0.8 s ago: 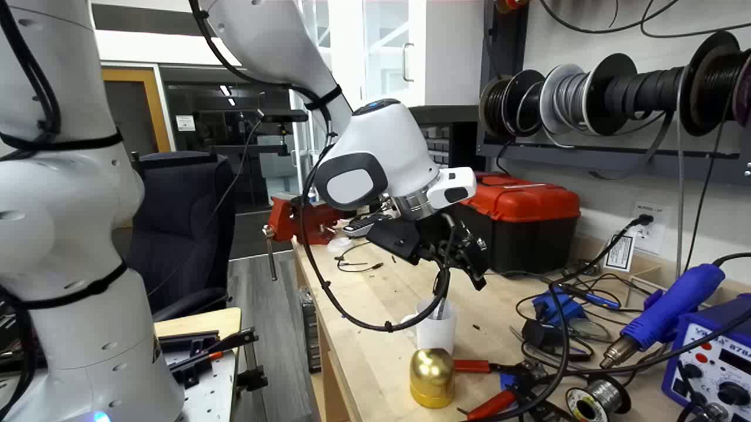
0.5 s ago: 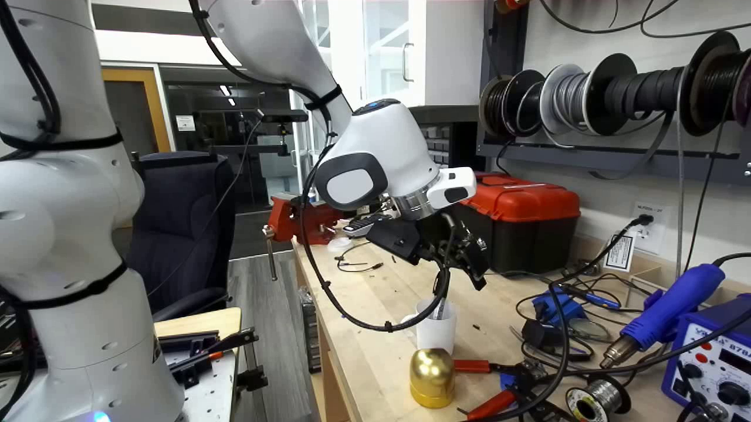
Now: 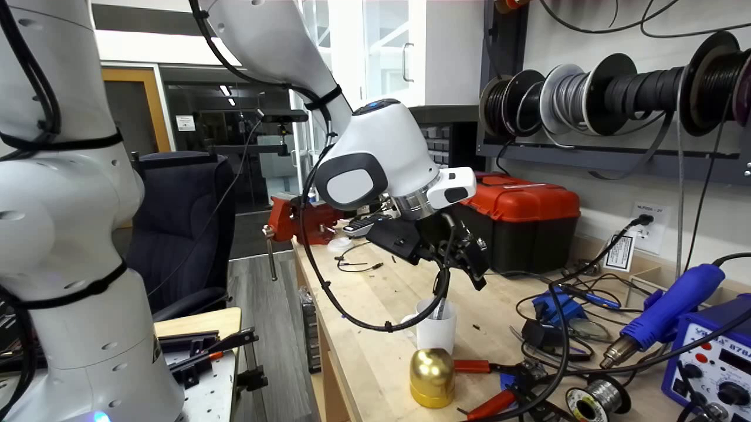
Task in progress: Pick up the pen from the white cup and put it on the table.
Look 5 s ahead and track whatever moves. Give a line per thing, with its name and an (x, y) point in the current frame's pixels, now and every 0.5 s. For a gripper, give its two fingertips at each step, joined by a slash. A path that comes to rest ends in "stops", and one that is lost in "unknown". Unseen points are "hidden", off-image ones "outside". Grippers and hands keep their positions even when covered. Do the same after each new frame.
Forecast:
grey marker pen with black cap: (438, 305) (438, 305) (438, 305) (438, 305) (438, 305) (438, 305) (438, 305) (438, 306) (438, 306) (435, 294) (434, 258)
gripper: (479, 286)/(447, 271) (479, 286)/(446, 271) (472, 281)/(436, 266) (462, 271)/(421, 258) (466, 260)/(421, 248) (465, 288)/(422, 273) (458, 306)/(421, 290) (448, 303)/(434, 298) (446, 302)/(437, 299) (444, 290)/(436, 287) (444, 251)/(436, 249)

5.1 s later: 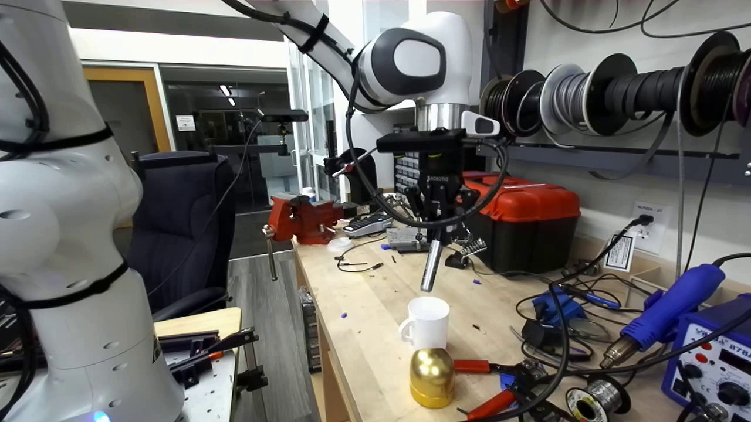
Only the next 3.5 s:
grey marker pen with black cap: (434, 252) (411, 222) (412, 243) (412, 265) (408, 273) (409, 280) (410, 295) (410, 305)
gripper: (443, 245)/(435, 243) (419, 213)/(412, 212) (423, 233)/(415, 232) (421, 259)/(413, 257) (415, 266)/(408, 264) (416, 273)/(409, 271) (425, 276)/(410, 272) (445, 273)/(411, 264)

